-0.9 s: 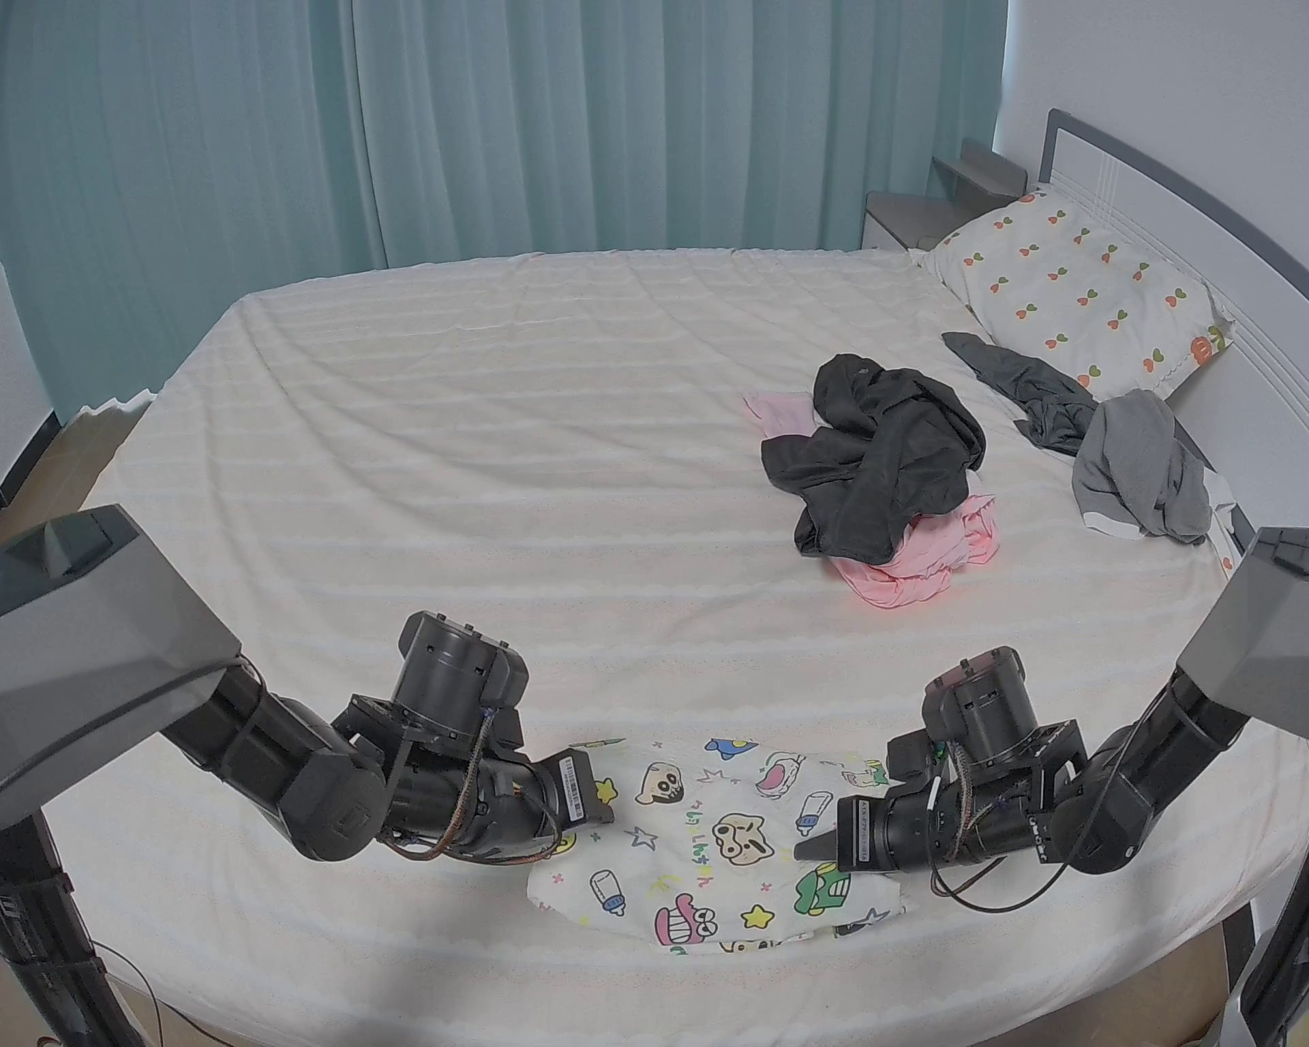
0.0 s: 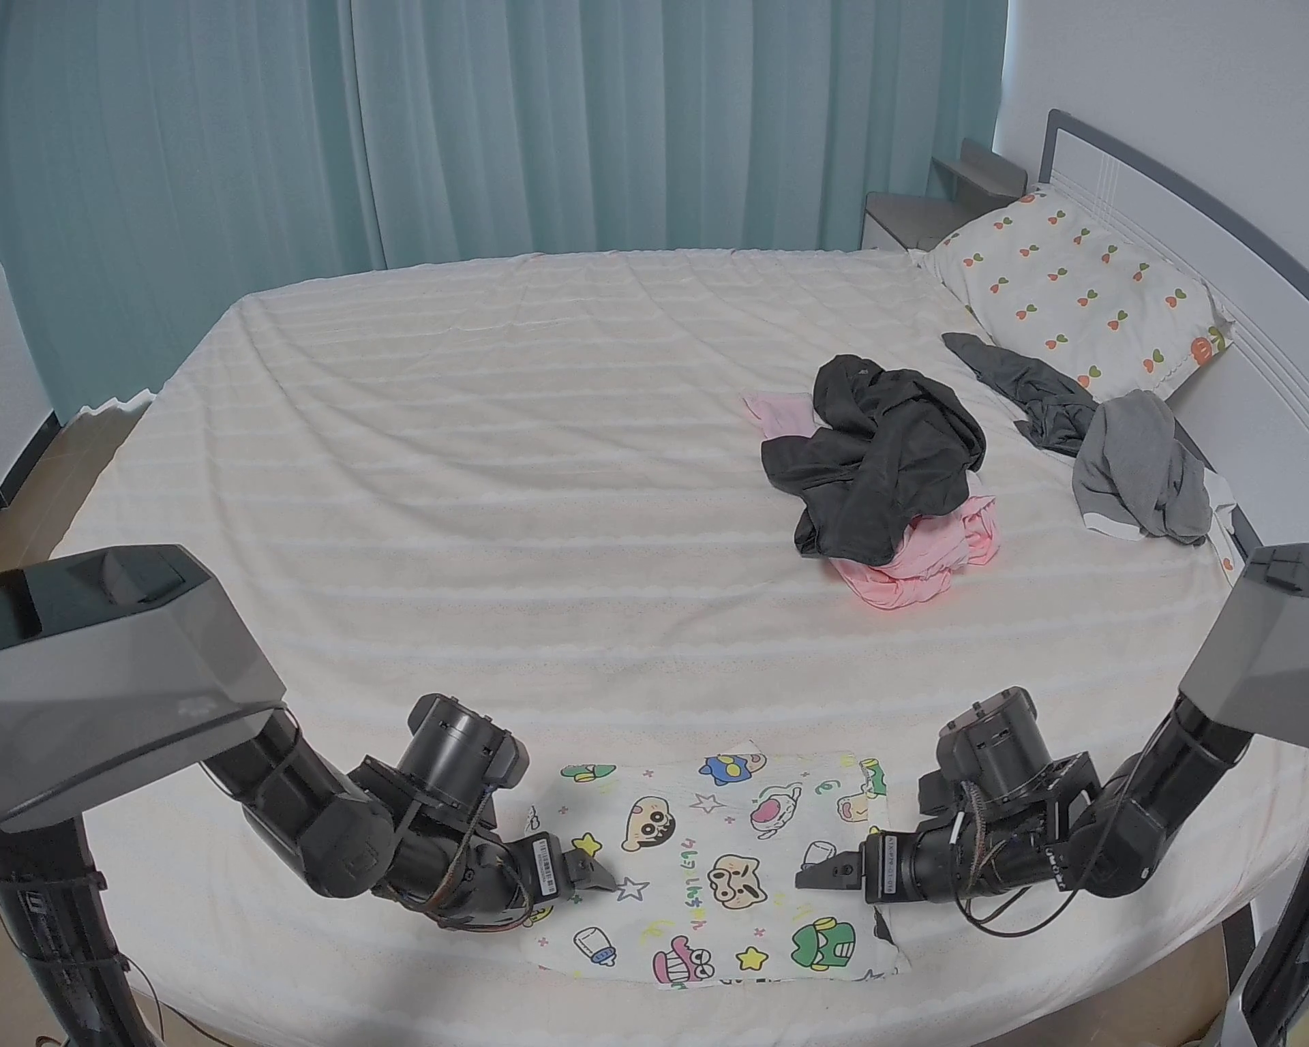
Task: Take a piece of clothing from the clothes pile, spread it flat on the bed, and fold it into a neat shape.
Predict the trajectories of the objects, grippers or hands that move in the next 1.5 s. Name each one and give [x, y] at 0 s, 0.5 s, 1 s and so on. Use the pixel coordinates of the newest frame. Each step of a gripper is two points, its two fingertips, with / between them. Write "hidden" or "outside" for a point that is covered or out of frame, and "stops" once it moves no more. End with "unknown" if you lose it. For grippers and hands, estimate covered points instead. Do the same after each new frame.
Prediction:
robot's left gripper: [512, 915]/[610, 886] [391, 832]/[485, 788] [129, 735]/[203, 685] outside/[7, 772]
robot's right gripper: [798, 880]/[885, 883] [941, 738]/[1024, 750] [1163, 694]/[1221, 688] [1243, 841]/[1305, 793]

